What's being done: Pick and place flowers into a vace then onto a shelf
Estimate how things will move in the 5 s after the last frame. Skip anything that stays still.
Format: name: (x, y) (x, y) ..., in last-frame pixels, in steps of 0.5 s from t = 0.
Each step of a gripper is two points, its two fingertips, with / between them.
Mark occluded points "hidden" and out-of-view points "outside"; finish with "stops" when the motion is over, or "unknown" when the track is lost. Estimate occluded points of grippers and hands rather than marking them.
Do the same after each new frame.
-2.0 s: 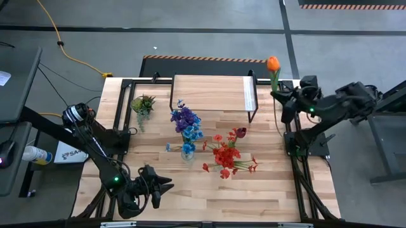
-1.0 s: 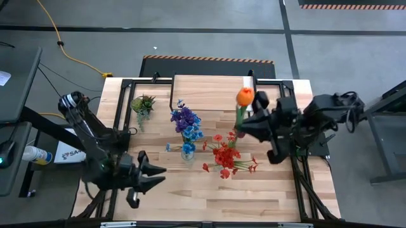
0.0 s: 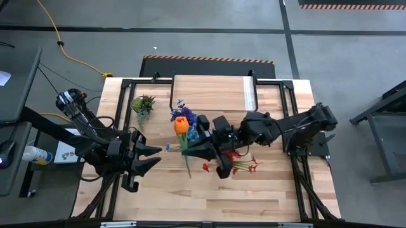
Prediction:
orange tulip: (184, 140) (174, 141) (173, 138) (167, 142) (171, 142) (171, 142) (171, 141) (171, 141) (166, 144) stops
robot's left gripper: (161, 150)/(159, 161) (170, 146)/(169, 156) (173, 146)/(172, 156) (175, 144)/(174, 154) (178, 148)/(177, 158) stops
robot's right gripper: (183, 151)/(183, 151) (173, 150)/(173, 150) (172, 146)/(172, 146) (167, 151)/(167, 151) (172, 151)/(172, 151) (173, 151)/(173, 151) (171, 149)/(171, 149) (171, 149)/(171, 149) (167, 153)/(167, 153) stops

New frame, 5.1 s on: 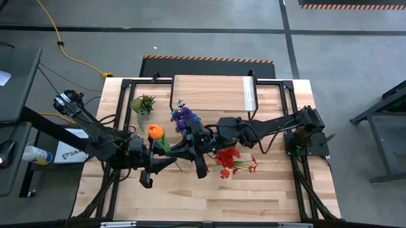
orange tulip: (163, 143) (164, 142) (164, 142) (164, 143) (165, 142) (158, 146) (151, 151) (150, 154) (152, 153) (143, 146) (138, 142)
robot's left gripper: (178, 150)/(177, 159) (177, 149)/(176, 155) (176, 152)/(176, 154) (176, 152)/(176, 154) (176, 152)/(176, 154) (170, 157)/(170, 159) (161, 162)/(161, 163) (162, 166)/(162, 167) (164, 160)/(164, 162) (155, 149)/(155, 150) (154, 152)/(155, 154)
robot's right gripper: (167, 154)/(167, 154) (166, 154)/(166, 154) (167, 154)/(167, 154) (167, 155)/(166, 152) (168, 160)/(166, 152) (169, 161)/(166, 151) (170, 156)/(167, 146) (197, 152)/(190, 140) (222, 153)/(213, 140) (224, 160)/(214, 147) (222, 163)/(213, 151)

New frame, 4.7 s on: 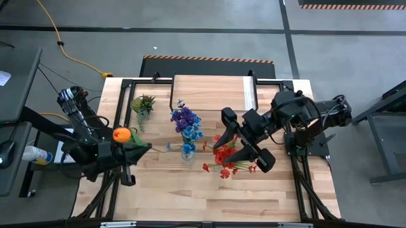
orange tulip: (134, 140) (141, 143) (146, 143) (144, 136) (149, 136) (156, 134) (160, 134) (161, 135) (161, 135) (160, 135) (163, 133)
robot's left gripper: (151, 144)/(151, 146) (158, 152)/(158, 154) (157, 150)/(158, 151) (159, 142)/(159, 144) (163, 143)/(163, 144) (169, 141)/(169, 142) (170, 141)/(170, 142) stops
robot's right gripper: (222, 162)/(213, 150) (221, 162)/(212, 150) (216, 155)/(209, 142) (214, 150)/(208, 138) stops

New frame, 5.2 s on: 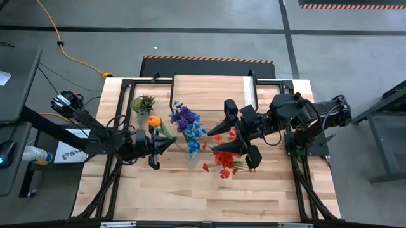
orange tulip: (165, 132) (168, 133) (170, 135) (171, 136) (177, 138) (182, 140) (185, 142) stops
blue and purple flower bouquet: (188, 127) (189, 128) (190, 128) (190, 129) (191, 130) (192, 131) (193, 132) stops
clear glass vase: (192, 157) (193, 157) (195, 156) (195, 156) (198, 156) (201, 157) (202, 157) stops
robot's left gripper: (174, 139)/(174, 141) (176, 140)/(177, 142) (178, 142)/(178, 143) (178, 143)/(179, 144) (182, 145)/(182, 146) (188, 148)/(189, 149) (190, 149)/(190, 151) stops

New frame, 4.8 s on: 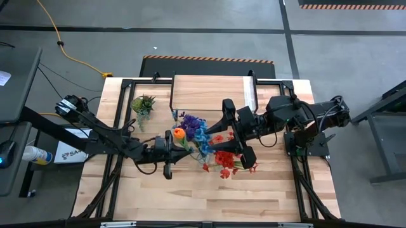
orange tulip: (185, 144) (187, 145) (188, 145) (190, 143) (192, 142) (192, 142) (193, 143) (194, 144) (195, 144) (195, 146) (194, 148)
blue and purple flower bouquet: (195, 133) (195, 133) (195, 134) (196, 134) (196, 134) (196, 135) (198, 137) (200, 136) (200, 136) (202, 141) (201, 141)
clear glass vase: (204, 158) (204, 159) (204, 159) (204, 159) (204, 159) (204, 159) (204, 160) (202, 160) (201, 161) (197, 165) (197, 166)

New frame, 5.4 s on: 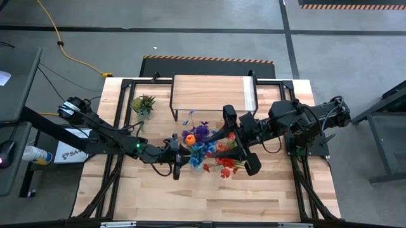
robot's left gripper: (197, 153)/(197, 158) (196, 155)/(196, 161) (192, 153)/(193, 159) (187, 157)/(187, 164) (181, 165)/(182, 172) (181, 171)/(181, 176) (180, 172)/(181, 177) (179, 163)/(182, 177) (183, 165)/(187, 178) (185, 163)/(189, 176) (185, 161)/(189, 174)
robot's right gripper: (211, 155)/(206, 142) (211, 155)/(206, 142) (211, 157)/(206, 144) (211, 157)/(206, 144) (213, 156)/(208, 143) (214, 156)/(208, 142) (215, 152)/(210, 138) (225, 141)/(221, 126) (238, 135)/(232, 120) stops

